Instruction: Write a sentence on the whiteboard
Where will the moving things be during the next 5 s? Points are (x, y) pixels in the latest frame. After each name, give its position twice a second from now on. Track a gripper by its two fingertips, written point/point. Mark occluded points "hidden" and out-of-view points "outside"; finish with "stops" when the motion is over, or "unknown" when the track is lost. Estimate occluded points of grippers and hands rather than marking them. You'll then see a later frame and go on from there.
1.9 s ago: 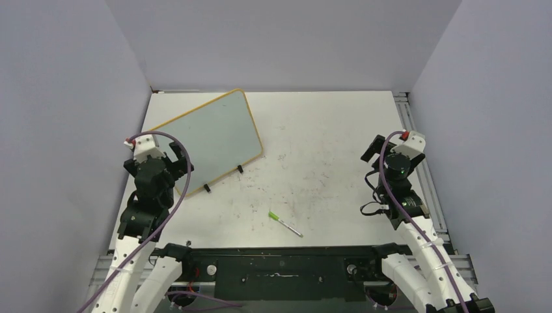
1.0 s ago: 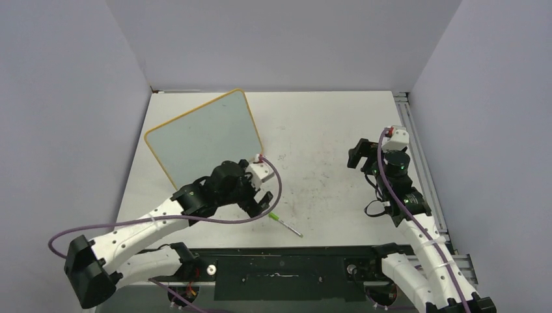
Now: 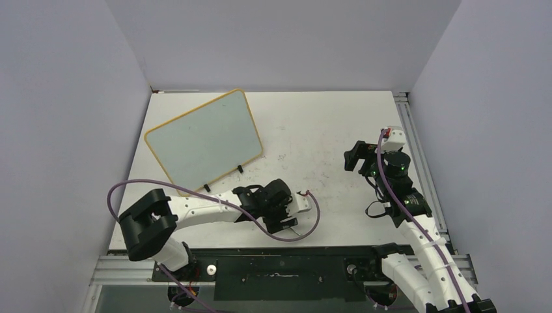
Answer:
white marker pen: (287, 226) (290, 224) hidden hidden hidden hidden hidden (284, 182) (281, 173) (280, 173) (285, 170)
green marker cap: hidden hidden hidden hidden hidden hidden hidden (269, 177) (267, 168) (265, 167) (261, 166)
robot's left gripper: (277, 208)/(281, 227) (280, 215)/(282, 222) (277, 213)/(278, 214) (277, 212)/(278, 214) (275, 214)/(276, 216) (275, 214)/(276, 216) (273, 208)/(276, 219) (257, 163)/(275, 180) (269, 166)/(274, 173) (269, 164)/(270, 167) (268, 164)/(268, 164)
robot's right gripper: (346, 153)/(371, 155) (346, 153)/(371, 154) (337, 157)/(361, 157) (291, 202)/(304, 195) (279, 214)/(286, 208) (280, 212)/(283, 210) (281, 211)/(283, 210) (288, 184)/(290, 182) (287, 173)/(288, 171) stops

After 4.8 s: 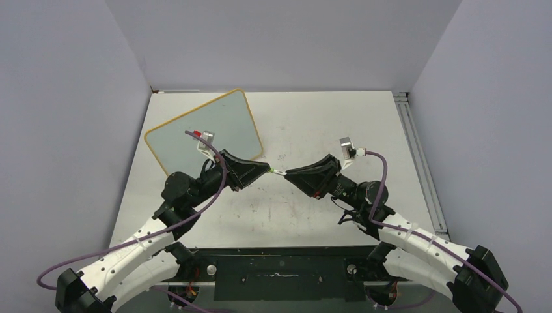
white marker pen: (280, 173) (295, 165) (306, 159) (310, 160) stops
green marker cap: (266, 169) (252, 160) (261, 187) (267, 218) (265, 226) stops
yellow-framed whiteboard: (207, 142) (207, 142) (207, 142) (207, 142) (207, 142) (207, 142) (207, 142) (207, 142) (208, 141) (216, 140) (236, 140)
robot's left gripper: (268, 164)/(269, 164) (257, 157)/(257, 157) (258, 174)/(259, 174) (266, 218)/(268, 218) (259, 219)/(273, 218) (216, 198)/(233, 191) (201, 200)/(212, 193) (202, 193)/(209, 189) (205, 189)/(208, 187) (214, 189)/(218, 188) (230, 188)/(233, 187)
robot's right gripper: (286, 174)/(286, 171) (295, 171)/(296, 168) (312, 161)/(314, 159) (313, 162)/(315, 160) (314, 164)/(317, 162) stops

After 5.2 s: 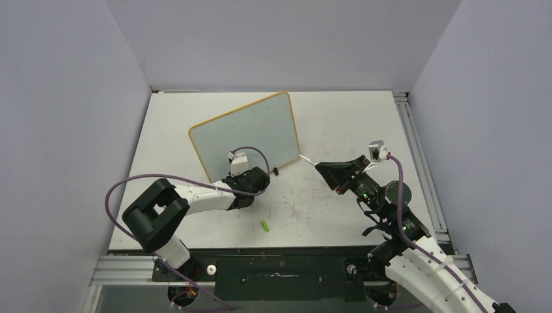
white marker pen: (313, 163) (313, 163) (315, 164) (307, 167) (292, 171) (259, 165) (237, 159) (232, 149) (228, 144) (228, 141) (231, 140)
yellow-framed whiteboard: (247, 140) (262, 144) stops
robot's left gripper: (240, 188)/(243, 188) (253, 191)/(256, 190) (249, 190)/(267, 189) (242, 170)/(265, 174) (197, 143)/(215, 140) (202, 140)/(211, 140) (208, 141)/(213, 141) (211, 141)/(213, 142) stops
robot's right gripper: (317, 164)/(319, 163) (317, 165)/(319, 163) (319, 165)/(321, 164) (320, 166)/(322, 165) (304, 168)/(307, 166) (259, 166)/(261, 164) (237, 159)/(240, 157) (232, 147)/(235, 145) (228, 145)/(231, 143) (227, 141)/(230, 139) (231, 140)/(234, 138)

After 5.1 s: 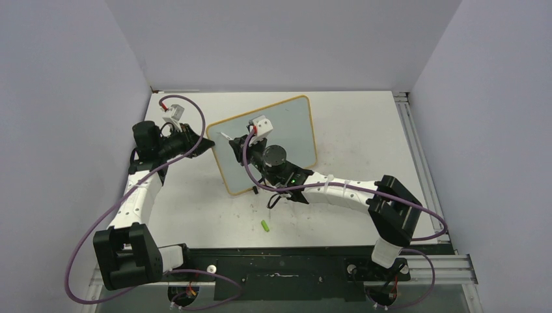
white marker pen: (232, 140) (231, 143) (231, 145) (231, 144) (229, 143) (231, 149) stops
robot's right gripper: (232, 140)/(235, 138) (232, 140)/(236, 138) (228, 147)/(232, 145) (230, 145)/(234, 142) (227, 142)/(231, 140) (229, 147)/(233, 145) (233, 155)/(237, 153) stops

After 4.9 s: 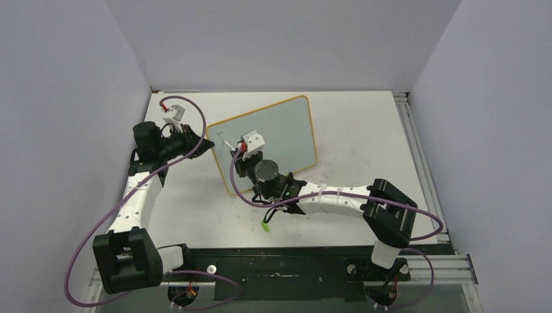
white marker pen: (234, 149) (235, 150) (236, 150) (236, 148) (236, 144) (240, 143) (243, 143) (240, 144) (240, 149) (240, 149) (241, 140)
robot's right gripper: (233, 150)/(237, 148) (234, 150)/(238, 148) (235, 150)/(239, 148) (235, 148)/(238, 146) (234, 144)/(238, 142) (239, 143)/(243, 141) (241, 143)/(245, 141) (238, 144)/(241, 142) (238, 149)/(242, 147) (239, 150)/(243, 147) (240, 140)/(244, 138)

